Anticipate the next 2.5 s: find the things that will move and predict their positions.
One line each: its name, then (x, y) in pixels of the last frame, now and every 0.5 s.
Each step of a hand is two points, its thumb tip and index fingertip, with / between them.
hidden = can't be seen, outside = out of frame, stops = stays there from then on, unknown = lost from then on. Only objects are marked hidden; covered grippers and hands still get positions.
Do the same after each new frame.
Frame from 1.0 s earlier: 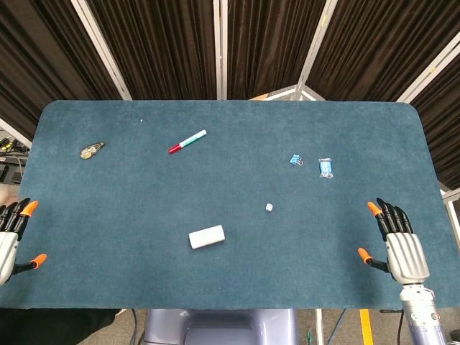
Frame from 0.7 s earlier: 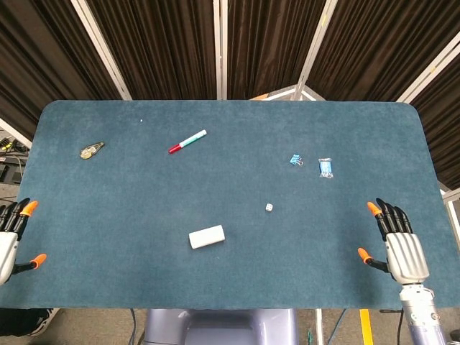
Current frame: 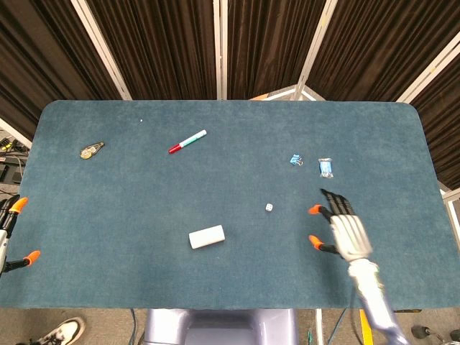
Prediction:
small white die: (269, 207) (269, 207) (269, 207) (269, 207) (266, 209) (263, 216)
right robot hand: (310, 236)/(310, 211) (280, 218)/(279, 198) (274, 219)/(273, 198) (267, 218)/(267, 202) (265, 214)/(264, 204) (272, 214)/(270, 194)

